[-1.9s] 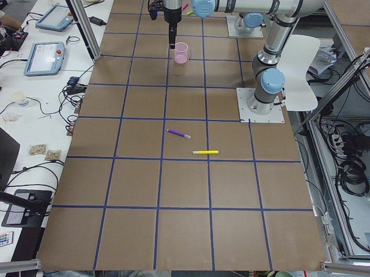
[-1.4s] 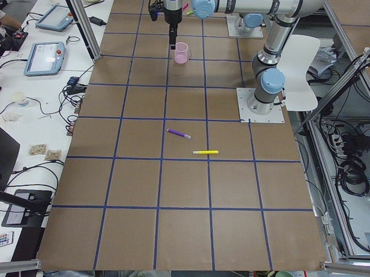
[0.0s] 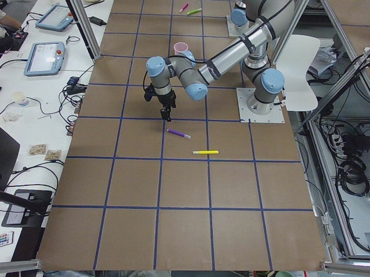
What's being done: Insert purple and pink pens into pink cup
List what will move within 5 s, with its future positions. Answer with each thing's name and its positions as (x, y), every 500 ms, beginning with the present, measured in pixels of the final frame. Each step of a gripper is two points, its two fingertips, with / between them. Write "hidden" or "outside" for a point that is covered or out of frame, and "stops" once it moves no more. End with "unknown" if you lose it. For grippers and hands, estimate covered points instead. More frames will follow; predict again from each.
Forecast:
purple pen: (179, 134) (179, 134) (179, 134) (179, 134) (179, 134) (179, 134) (179, 134) (179, 134) (179, 133) (178, 130) (176, 125)
pink pen: (184, 8) (184, 8) (184, 8) (184, 8) (184, 8) hidden hidden hidden hidden (170, 19) (175, 28)
left gripper: (169, 121)/(164, 118) (168, 130)/(163, 127) (167, 134)/(162, 131) (167, 135)/(162, 131) (167, 135)/(162, 131) (167, 134)/(163, 130) (167, 133)/(165, 130) (167, 132)/(167, 129) (167, 131)/(168, 128) (167, 128)/(167, 125) (165, 123)/(166, 120)
right gripper: outside outside outside outside (182, 5)/(192, 5) outside outside outside outside (170, 12)/(173, 12) (174, 20)/(177, 20)

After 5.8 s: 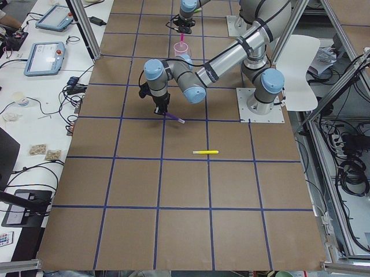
purple pen: (173, 117) (171, 111) (169, 101) (167, 87) (166, 68) (167, 44) (171, 41) (174, 39) (175, 42) (176, 46) (178, 49)
pink pen: (182, 40) (181, 44) (180, 46) (181, 48) stops
left gripper: (162, 114)/(163, 112) (160, 108)/(162, 105) (159, 98)/(160, 96) (158, 82)/(159, 80) (158, 63)/(159, 60) (161, 39)/(162, 36) (163, 36)/(164, 34) (166, 34)/(167, 32) (167, 36)/(168, 35) (168, 39)/(169, 37) (169, 42)/(171, 40)
right gripper: (180, 33)/(184, 33) (180, 36)/(183, 36) (178, 34)/(183, 34) (174, 23)/(183, 23) (172, 16)/(183, 17) outside outside outside outside outside outside

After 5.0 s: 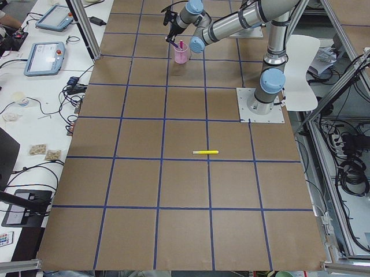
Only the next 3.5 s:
left gripper: (169, 42)/(171, 40) (170, 44)/(172, 41) (171, 46)/(173, 42) (165, 46)/(168, 42) (159, 46)/(161, 42) (164, 45)/(165, 41) (170, 44)/(170, 40) (174, 43)/(174, 39)

